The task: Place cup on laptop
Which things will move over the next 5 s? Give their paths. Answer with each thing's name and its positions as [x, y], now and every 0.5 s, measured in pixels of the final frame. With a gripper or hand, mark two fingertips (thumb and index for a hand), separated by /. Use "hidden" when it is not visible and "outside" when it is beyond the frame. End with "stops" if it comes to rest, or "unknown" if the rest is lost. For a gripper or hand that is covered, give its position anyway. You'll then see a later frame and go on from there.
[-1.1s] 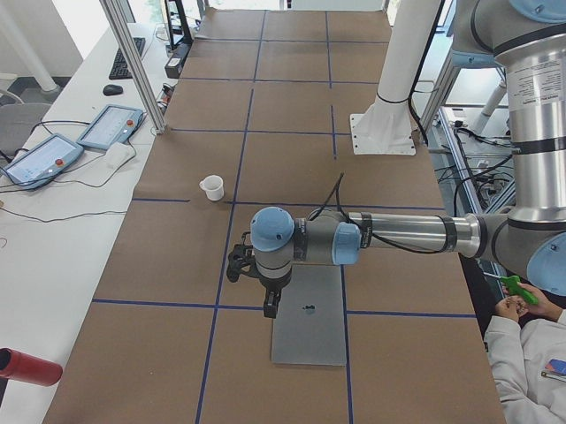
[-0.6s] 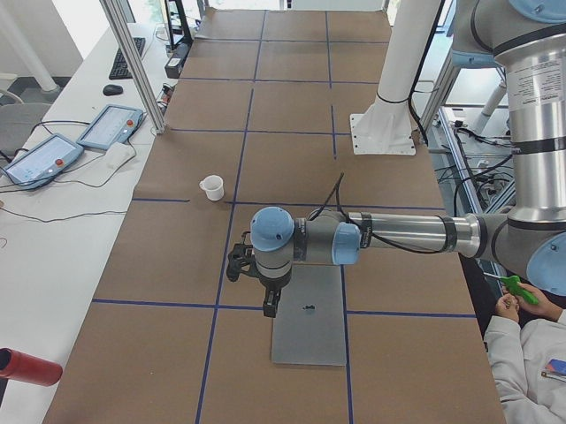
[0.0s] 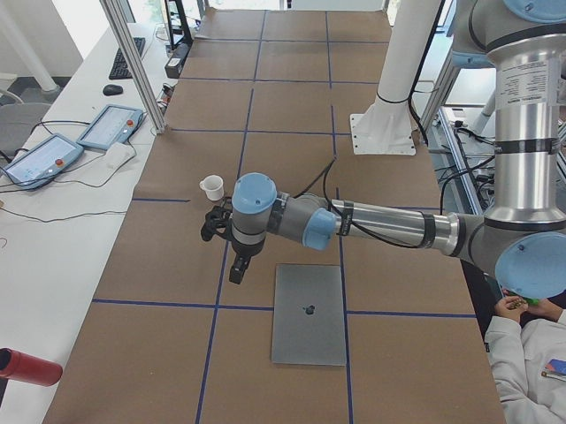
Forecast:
white cup: [212, 187] [212, 187] [212, 187] [212, 187] [212, 187] [213, 187] [217, 186] [220, 190] [223, 193] [243, 218] [272, 256]
black robot gripper: [234, 283]/[237, 276] [212, 238]/[213, 232] [197, 207]/[197, 201] [198, 202]/[198, 196] [198, 196]/[199, 191] [200, 192]/[201, 187] [203, 189]/[204, 186] [205, 193]/[206, 190] [208, 198]/[209, 195] [226, 226]/[227, 222] [254, 266]/[255, 262]
human hand on the left: [518, 299]/[526, 305] [519, 299]/[528, 305] [519, 300]/[528, 304] [517, 300]/[527, 303] [516, 300]/[525, 302] [513, 300]/[521, 300] [506, 298]/[512, 295] [510, 299]/[517, 298] [514, 300]/[523, 300] [516, 301]/[525, 302] [517, 301]/[526, 304]

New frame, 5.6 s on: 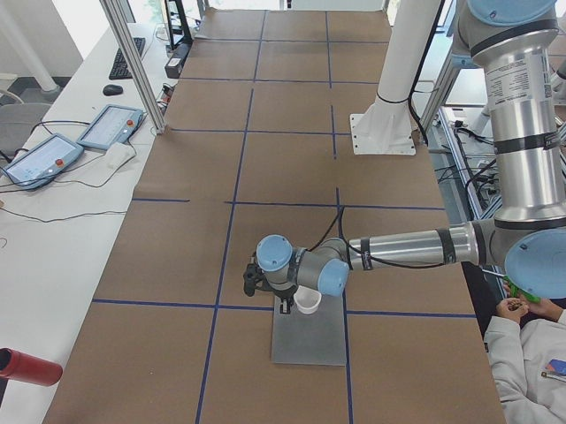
black robot gripper: [285, 313]/[286, 308] [285, 316]/[286, 310] [285, 320]/[286, 312] [283, 323]/[283, 314] [272, 324]/[273, 316] [260, 326]/[262, 317] [253, 326]/[255, 317] [251, 324]/[253, 315] stops
human hand on the right: [519, 290]/[505, 285] [520, 290]/[508, 288] [521, 290]/[511, 292] [522, 291]/[513, 294] stops

